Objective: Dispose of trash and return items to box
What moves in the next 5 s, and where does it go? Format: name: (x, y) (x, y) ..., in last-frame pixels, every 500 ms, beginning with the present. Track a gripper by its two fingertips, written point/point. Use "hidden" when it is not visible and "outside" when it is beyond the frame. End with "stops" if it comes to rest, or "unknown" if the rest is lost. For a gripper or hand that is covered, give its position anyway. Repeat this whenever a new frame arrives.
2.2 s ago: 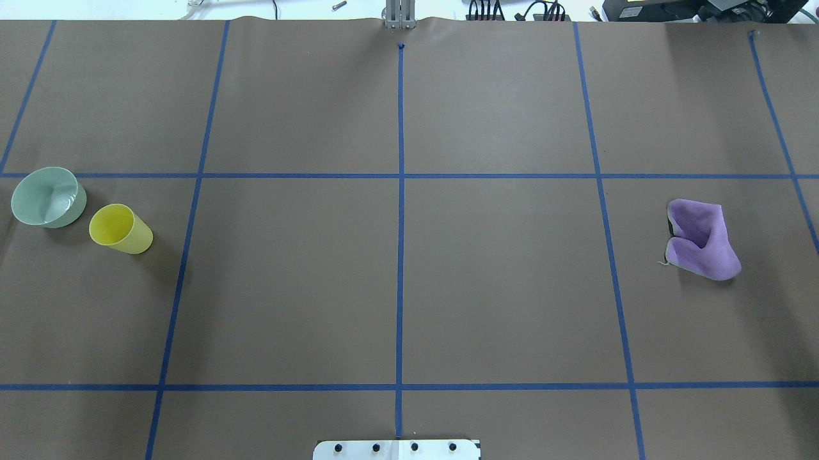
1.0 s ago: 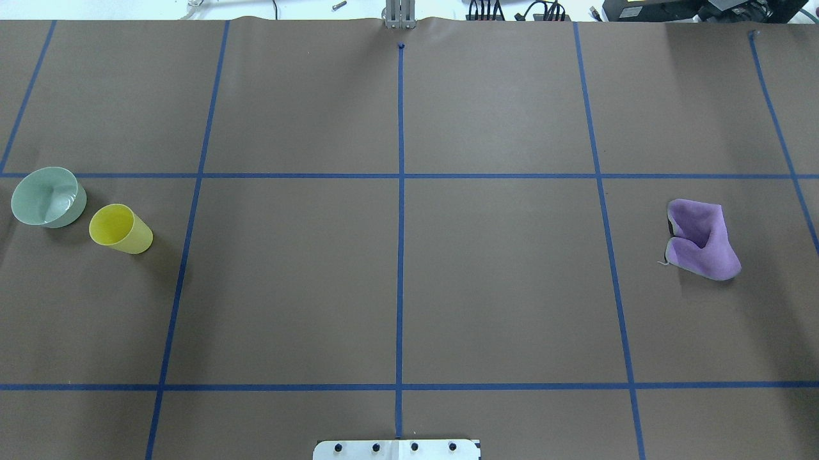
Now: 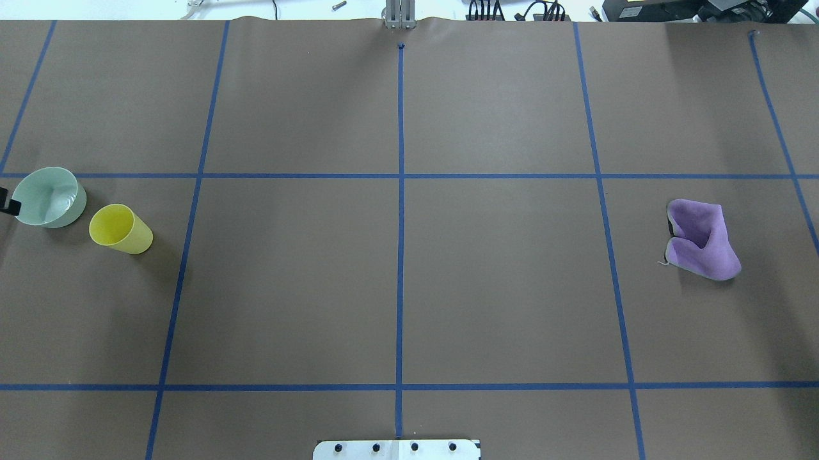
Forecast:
yellow cup: (120, 229) (120, 229) (122, 227) (129, 223) (135, 219) (110, 204) (36, 179) hidden hidden hidden hidden
purple cloth: (701, 240) (701, 240) (701, 240) (701, 240) (701, 240) (701, 240) (701, 240) (701, 240) (700, 236) (748, 219) (810, 204)
robot's left gripper: outside/(20, 210) (37, 219)/(83, 220) (66, 223)/(110, 225) (87, 226)/(114, 226) (117, 219)/(118, 219) (101, 207)/(103, 207) (7, 174)/(9, 174) outside outside outside outside
robot's right gripper: outside outside outside outside outside (748, 217)/(794, 213) (692, 215)/(738, 219) (678, 221)/(723, 227) (689, 224)/(703, 226) (774, 191)/(774, 191) outside

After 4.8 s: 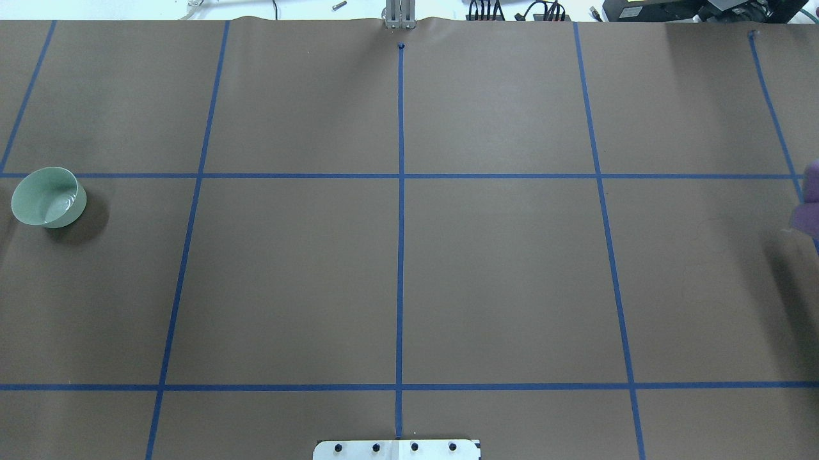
pale green bowl: (49, 197) (49, 197) (49, 197) (49, 197) (49, 197) (49, 197) (49, 197) (49, 197) (49, 196) (64, 188) (41, 169)
robot's left gripper: outside outside outside outside outside outside (9, 183)/(54, 178) (64, 192)/(109, 189) (82, 187)/(114, 185) (92, 178)/(93, 178) outside

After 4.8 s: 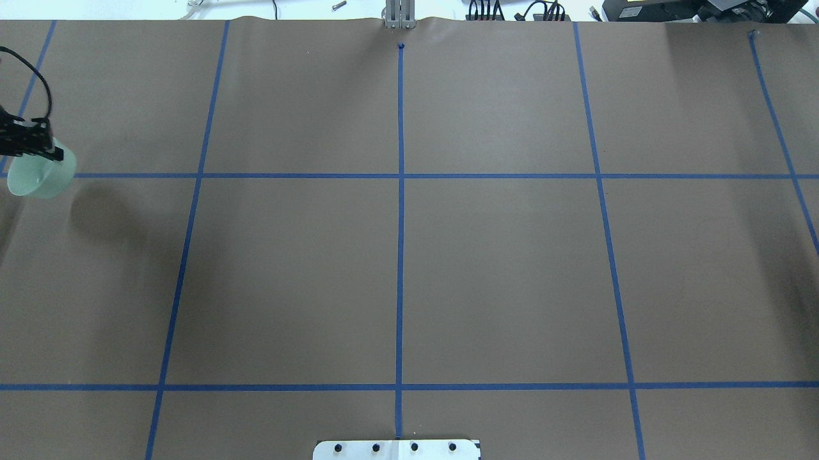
robot's left gripper: (44, 145)/(45, 145) outside outside outside outside outside outside outside outside outside outside
robot's right gripper: outside (818, 176)/outside (775, 176)/outside (763, 181)/(809, 182) (762, 183)/(807, 183) (768, 181)/(816, 181) (785, 189)/outside (794, 201)/outside (803, 197)/outside outside outside

